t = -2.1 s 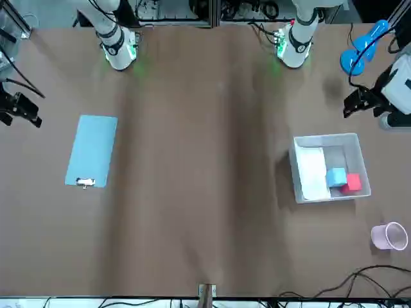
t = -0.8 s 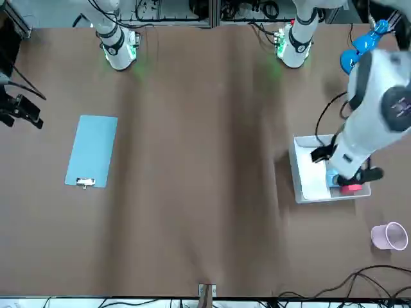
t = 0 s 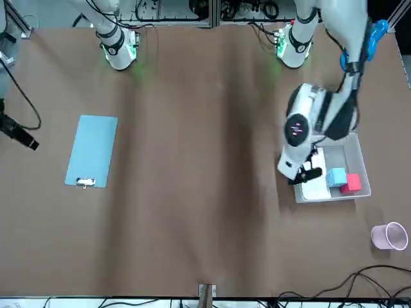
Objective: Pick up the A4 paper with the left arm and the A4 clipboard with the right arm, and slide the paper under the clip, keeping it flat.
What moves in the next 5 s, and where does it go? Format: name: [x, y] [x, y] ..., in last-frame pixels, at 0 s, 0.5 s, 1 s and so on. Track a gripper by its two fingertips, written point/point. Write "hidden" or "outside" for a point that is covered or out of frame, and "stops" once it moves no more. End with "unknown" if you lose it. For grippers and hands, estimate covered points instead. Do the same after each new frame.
white paper sheet: [313, 173] [313, 173] [313, 173] [313, 173] [313, 173] [316, 172] [325, 166] [324, 156] [314, 144] [301, 131] [299, 129]
left gripper: [38, 144]/[35, 150] [49, 160]/[37, 166] [70, 171]/[60, 175] [81, 181]/[71, 186] [84, 185]/[76, 191] [86, 186]/[81, 194] [87, 184]/[84, 193] [88, 184]/[84, 193] [88, 184]/[84, 192] [89, 184]/[87, 189] [89, 184]/[87, 187]
right gripper: [291, 184]/[297, 178] [285, 175]/[299, 168] [285, 175]/[299, 169] [287, 175]/[298, 170] [292, 174]/[296, 172] [299, 172]/[301, 170] [311, 160]/[314, 158] [310, 146]/[313, 145] [299, 133]/[302, 133] [291, 130]/[293, 131] [290, 130]/[292, 131]

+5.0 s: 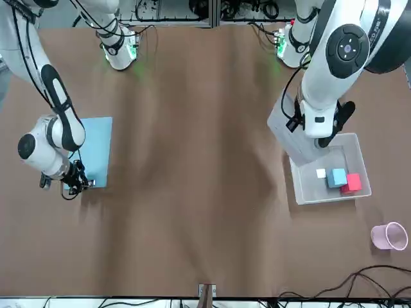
light blue clipboard: [89, 153] [84, 146] [89, 150] [116, 150] [157, 142] [190, 140] [212, 144] [218, 147] stops
white paper sheet: [299, 129] [299, 129] [300, 125] [298, 123] [296, 125] [294, 128] [291, 133] [288, 138] [286, 139] [282, 149] [278, 162]
left gripper: [89, 184]/[87, 187] [89, 182]/[87, 185] [96, 187]/[94, 191] [122, 188]/[119, 192] [161, 182]/[159, 186] [193, 180]/[192, 183] [214, 180]/[214, 184] [221, 181]/[221, 185] [222, 180]/[222, 187] [222, 178]/[223, 191] [223, 180]/[224, 194]
right gripper: [290, 130]/[292, 131] [290, 130]/[292, 131] [296, 126]/[299, 127] [300, 125]/[302, 126] [301, 127]/[304, 128] [302, 131]/[304, 132] [301, 137]/[303, 137] [298, 143]/[300, 143] [296, 144]/[298, 145] [294, 153]/[297, 154] [293, 165]/[296, 165]

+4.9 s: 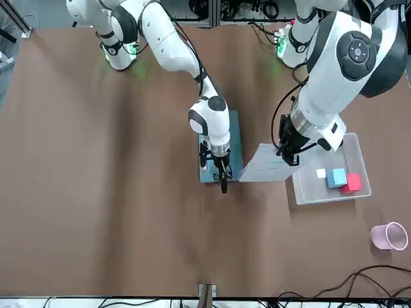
light blue clipboard: [220, 146] [221, 155] stops
white paper sheet: [277, 162] [278, 162] [265, 180] [247, 177] [229, 173] [227, 176] [223, 176] [221, 168] [220, 157] stops
left gripper: [223, 178]/[224, 193] [222, 186]/[223, 199] [200, 198]/[200, 210] [152, 180]/[151, 190] [104, 162]/[101, 171] [64, 143]/[61, 150] [54, 129]/[52, 136] [53, 119]/[51, 125] [53, 118]/[51, 125] [51, 118]/[49, 125] [49, 118]/[47, 124]
right gripper: [293, 165]/[295, 165] [293, 165]/[296, 165] [279, 179]/[281, 179] [252, 178]/[254, 178] [225, 178]/[227, 178] [222, 178]/[225, 178] [215, 164]/[217, 164] [212, 149]/[214, 149] [210, 140]/[212, 140] stops

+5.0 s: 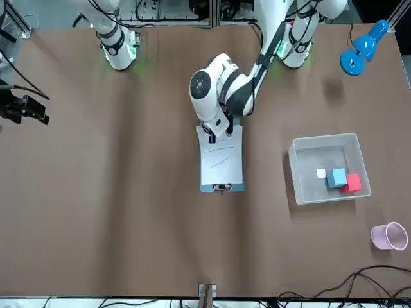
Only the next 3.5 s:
right gripper: [211, 142]/[213, 142] [213, 149]/[215, 149] [215, 152]/[215, 147] [216, 151]/[216, 142] [225, 148]/[227, 143] [259, 141]/[257, 136] [299, 129]/[294, 121] [341, 126]/[339, 119]

